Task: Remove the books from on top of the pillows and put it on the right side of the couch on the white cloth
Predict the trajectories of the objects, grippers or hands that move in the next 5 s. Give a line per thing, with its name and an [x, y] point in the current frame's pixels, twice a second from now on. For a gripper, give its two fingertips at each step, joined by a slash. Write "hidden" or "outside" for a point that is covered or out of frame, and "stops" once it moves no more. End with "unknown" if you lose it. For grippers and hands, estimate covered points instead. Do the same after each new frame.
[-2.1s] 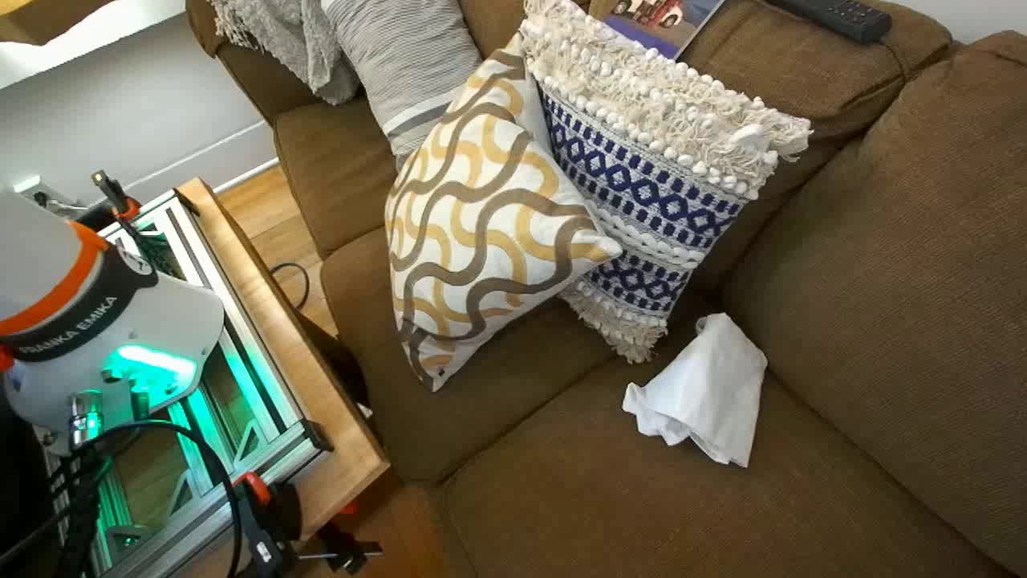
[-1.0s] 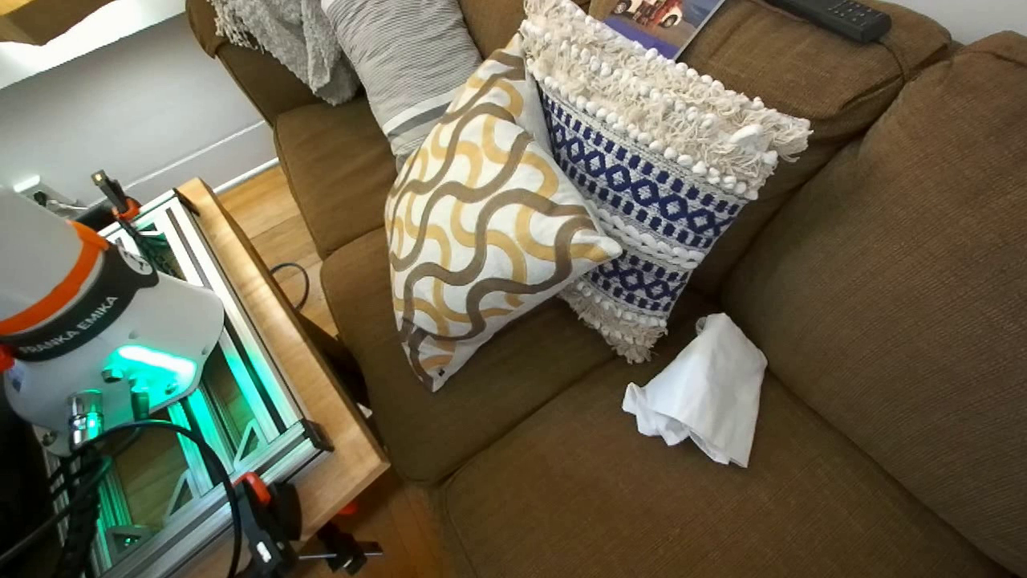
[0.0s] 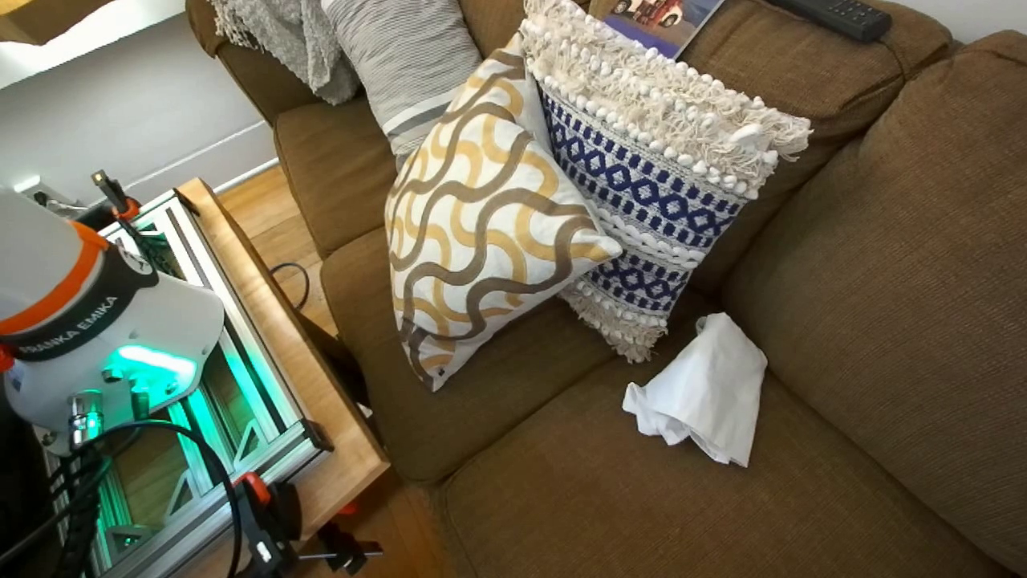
purple book: [663, 13] [663, 13] [663, 13] [663, 13] [663, 13] [664, 14] [684, 18] [703, 22] [701, 22] [699, 17] [697, 6]
black remote control: [830, 11] [830, 11] [830, 11] [830, 11] [830, 11] [830, 11] [840, 14] [850, 18] stops
gripper: outside outside outside outside outside outside [665, 3]/[648, 4] [669, 14]/[660, 24] [671, 14]/[664, 23] outside outside

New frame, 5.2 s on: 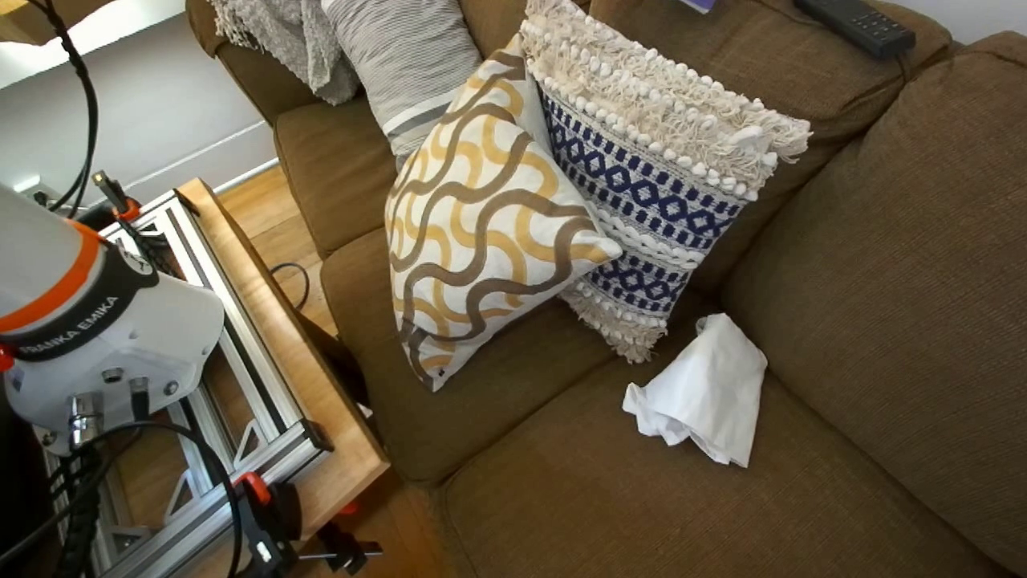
purple book: [696, 2] hidden hidden hidden hidden hidden hidden [762, 98] [711, 163] [656, 287] [612, 380]
gripper: outside outside outside outside outside outside outside [717, 105]/[709, 102] [679, 155]/[672, 150] [661, 256]/[652, 250] [612, 368]/[605, 361]

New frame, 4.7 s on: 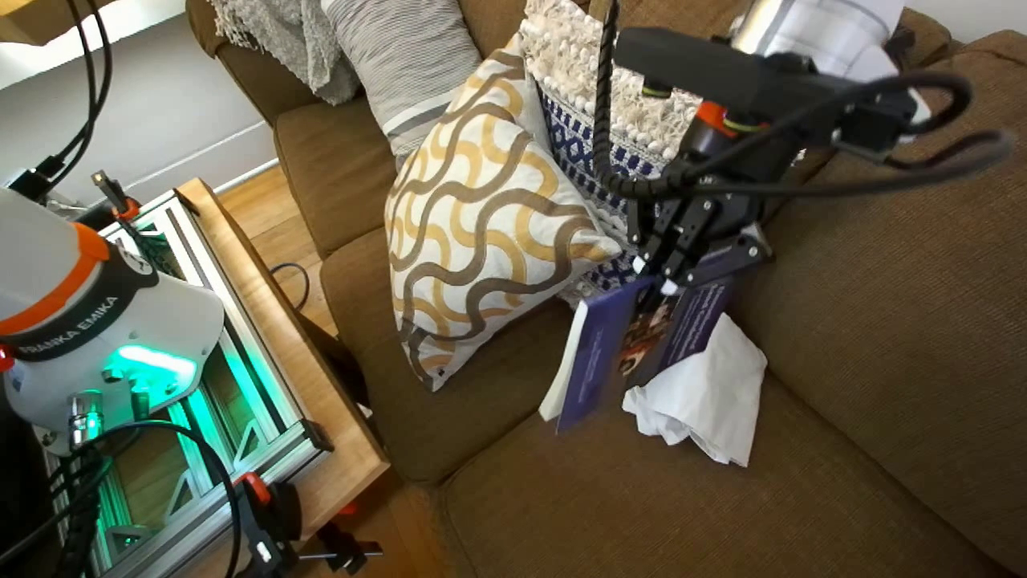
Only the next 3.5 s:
purple book: [637, 342] [601, 397] [597, 425] [612, 389] [627, 353] [629, 353] [642, 344] [656, 335]
white cloth: [704, 392] [708, 393] [706, 393] [700, 376] [693, 358] [701, 370] [697, 370] [692, 368]
gripper: [647, 314]/[639, 308] [611, 390]/[605, 383] [609, 420]/[603, 412] [625, 381]/[619, 375] [634, 355]/[627, 350] [629, 350]/[622, 345] [651, 298]/[645, 293] [659, 321]/[653, 315]

